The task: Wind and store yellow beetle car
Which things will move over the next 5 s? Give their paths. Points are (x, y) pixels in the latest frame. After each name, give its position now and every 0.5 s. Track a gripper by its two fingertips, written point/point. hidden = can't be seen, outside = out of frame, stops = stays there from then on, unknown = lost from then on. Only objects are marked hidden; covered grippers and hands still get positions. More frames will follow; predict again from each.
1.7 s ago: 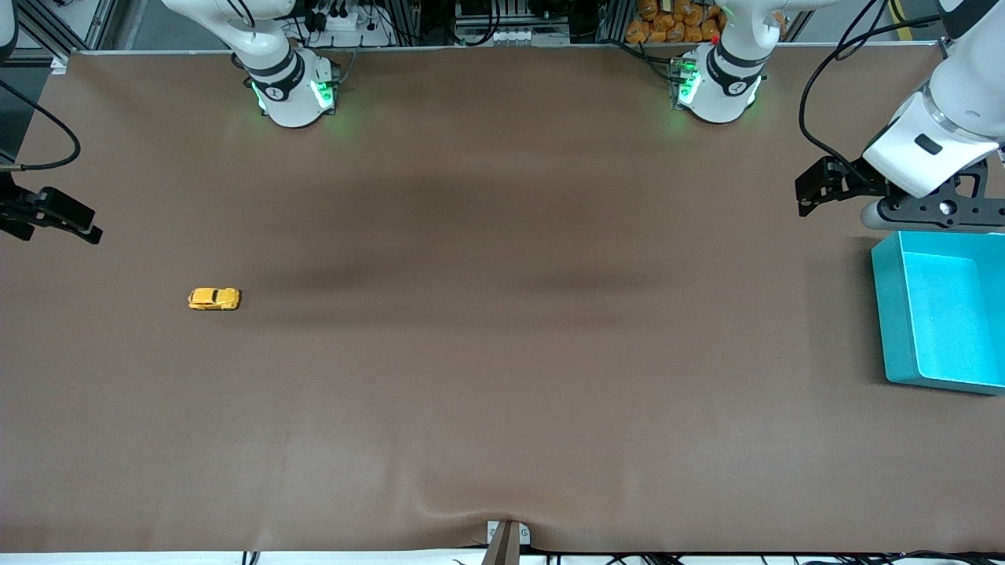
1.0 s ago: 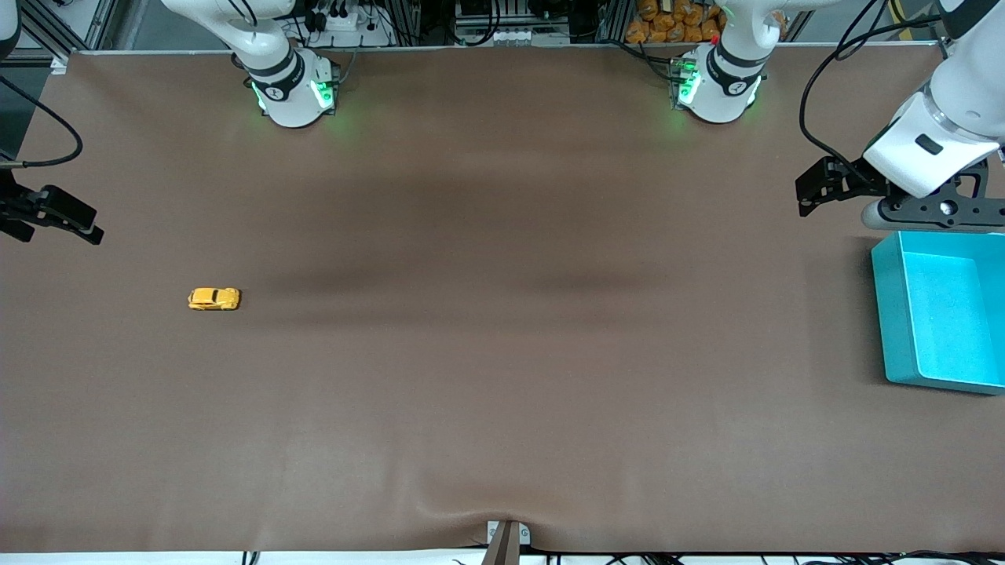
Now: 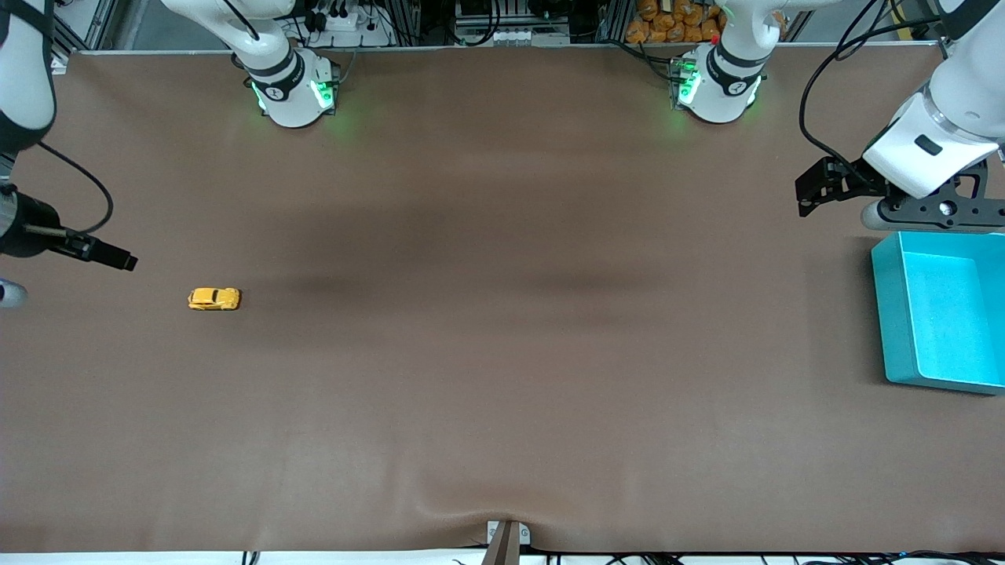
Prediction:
left gripper: (135, 257)/(132, 268) (140, 257)/(143, 285) (145, 257)/(153, 301) (156, 261)/(165, 313) (178, 270)/(178, 321) (195, 275)/(188, 323) (197, 266)/(188, 314) (201, 270)/(190, 315) (206, 276)/(195, 319) (212, 278)/(202, 319) (215, 282)/(206, 313)

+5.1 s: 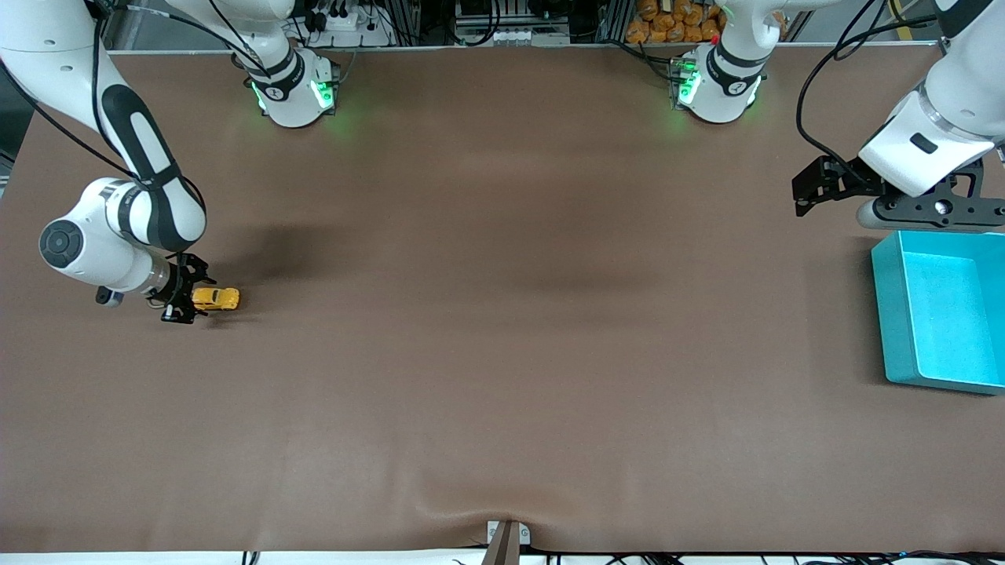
yellow beetle toy car: (214, 298) (216, 297) (216, 297) (212, 296) (202, 295) (188, 295) (172, 295) (157, 294) (142, 294) stops
left gripper: (215, 282)/(207, 312) (216, 285)/(208, 309) (217, 286)/(209, 308) (213, 286)/(206, 307) (204, 286)/(197, 306) (189, 286)/(182, 306) (172, 285)/(166, 306) (157, 285)/(151, 305) (142, 284)/(135, 305) (135, 284)/(129, 304) (134, 284)/(127, 304)

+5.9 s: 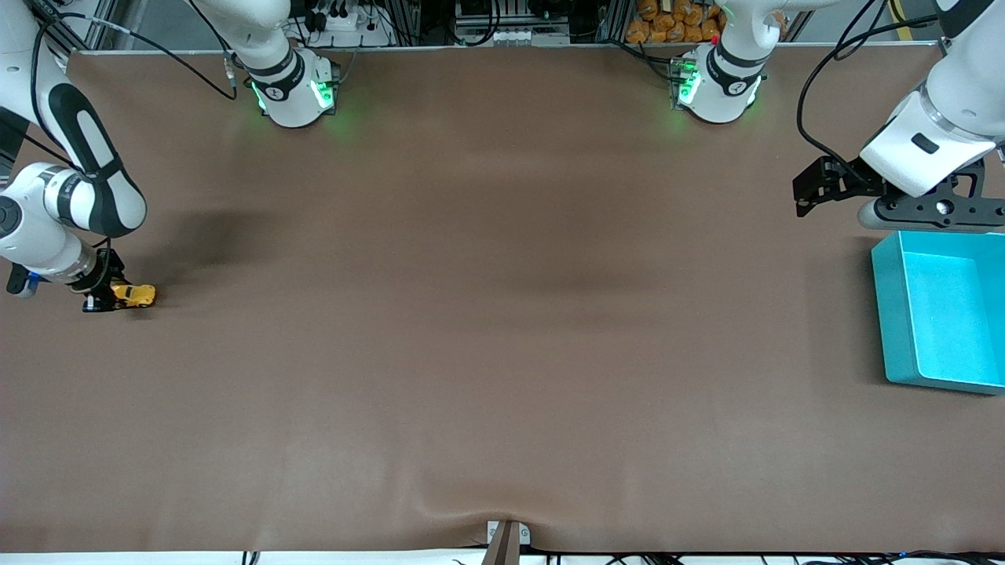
yellow beetle toy car: (132, 293) (128, 292) (140, 292) (170, 292) (317, 305) (539, 325) (761, 346) (824, 349) (854, 347) stops
left gripper: (130, 284)/(124, 304) (126, 283)/(121, 304) (110, 271)/(108, 300) (81, 247)/(82, 291) (71, 242)/(80, 291) (73, 251)/(92, 296) (75, 261)/(105, 302) (103, 278)/(116, 306) (136, 298)/(127, 309) (134, 278)/(124, 289) (109, 263)/(100, 274)
right gripper: (795, 184)/(799, 215) (795, 184)/(799, 215) (794, 184)/(799, 215) (793, 184)/(798, 215) (793, 184)/(798, 215) (794, 184)/(799, 215) (794, 184)/(799, 215) (794, 197)/(799, 226) (793, 213)/(798, 238) (827, 245)/(828, 263) (835, 272)/(838, 286)

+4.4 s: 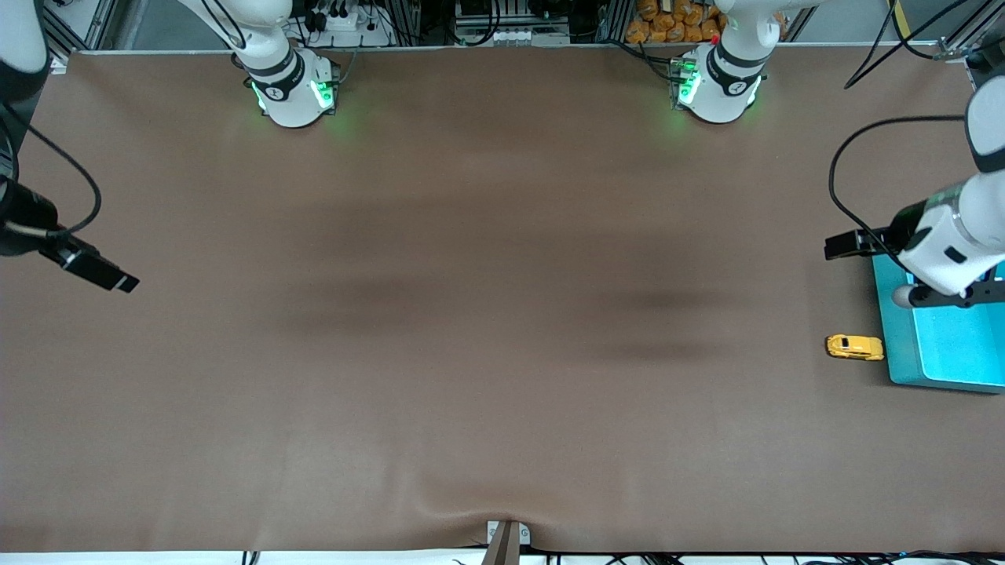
yellow beetle toy car: (854, 347) (854, 347) (854, 347) (854, 347) (854, 347) (854, 347) (854, 347) (854, 347) (854, 351) (858, 350) (906, 331)
left gripper: (138, 281)/(129, 292) (116, 266)/(107, 277) (73, 250)/(63, 262) (80, 242)/(71, 254) (88, 234)/(80, 246) stops
right gripper: (826, 240)/(826, 259) (833, 266)/(836, 281) (840, 293)/(848, 311) (849, 293)/(847, 326) (857, 293)/(846, 340) (855, 311)/(858, 360) (853, 325)/(857, 372) (853, 329)/(862, 372) (856, 339)/(861, 366) (860, 338)/(864, 364) (910, 320)/(907, 345)

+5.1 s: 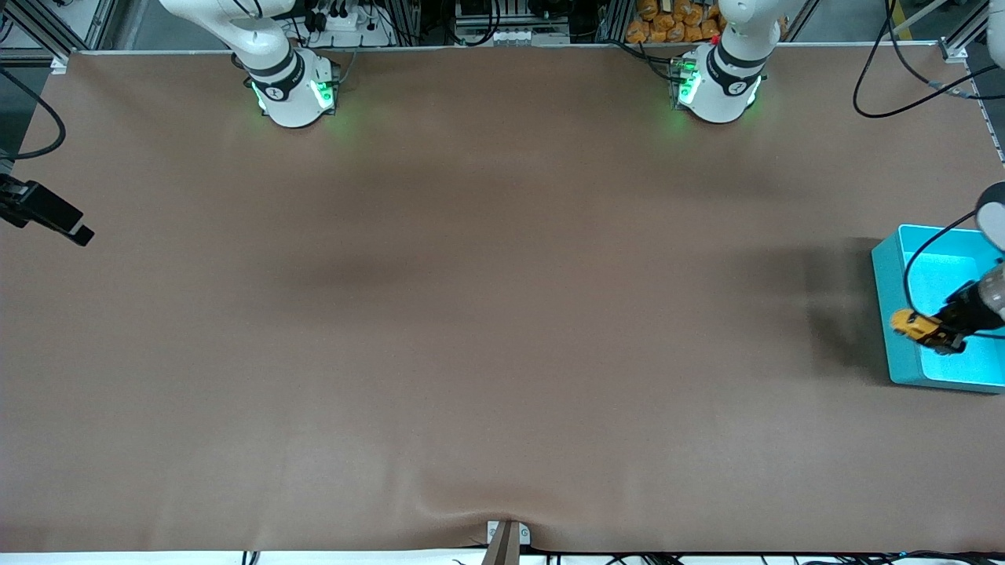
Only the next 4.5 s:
yellow beetle toy car: (917, 326) (944, 311) stops
right gripper: (922, 315)/(917, 341) (938, 302)/(937, 321) (943, 297)/(943, 312) (953, 296)/(951, 311) (963, 294)/(960, 309) (928, 288)/(926, 305) (885, 281)/(885, 301) (851, 250)/(853, 273) (851, 209)/(854, 236) (850, 179)/(854, 209)

